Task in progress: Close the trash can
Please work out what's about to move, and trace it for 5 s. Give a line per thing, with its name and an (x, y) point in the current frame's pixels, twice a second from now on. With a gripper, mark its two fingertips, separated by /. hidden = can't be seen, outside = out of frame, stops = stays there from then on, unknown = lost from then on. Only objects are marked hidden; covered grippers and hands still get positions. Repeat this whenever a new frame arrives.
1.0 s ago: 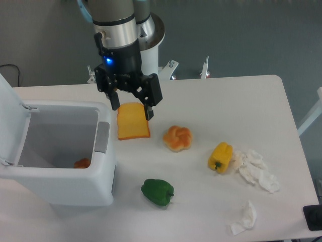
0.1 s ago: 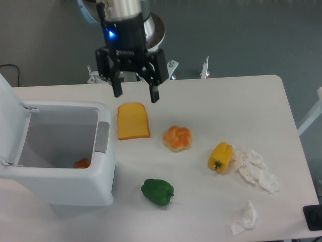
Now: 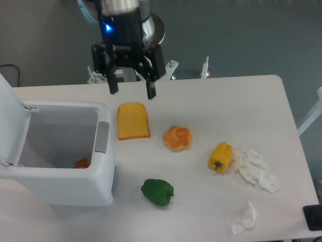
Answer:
white trash can lid: (5, 115) (5, 115) (5, 115) (5, 115) (5, 115) (5, 115) (7, 115) (11, 116) (19, 118) (28, 122) (34, 128)
gripper: (154, 99)/(120, 94) (94, 66)/(51, 56) outside outside outside outside outside outside outside (12, 107)/outside (38, 118)/(1, 93)

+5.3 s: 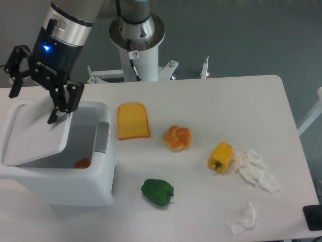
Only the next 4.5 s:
white trash can lid: (38, 132) (41, 134) (44, 135) (47, 135) (49, 136) stops
gripper: (49, 121)/(12, 97) (61, 124)/(26, 101) (64, 126)/(29, 103) (80, 130)/(45, 110) (84, 132)/(50, 113) (85, 134)/(52, 115) (86, 137)/(53, 118) (88, 136)/(54, 117) (133, 122)/(95, 111) (199, 94)/(164, 93)

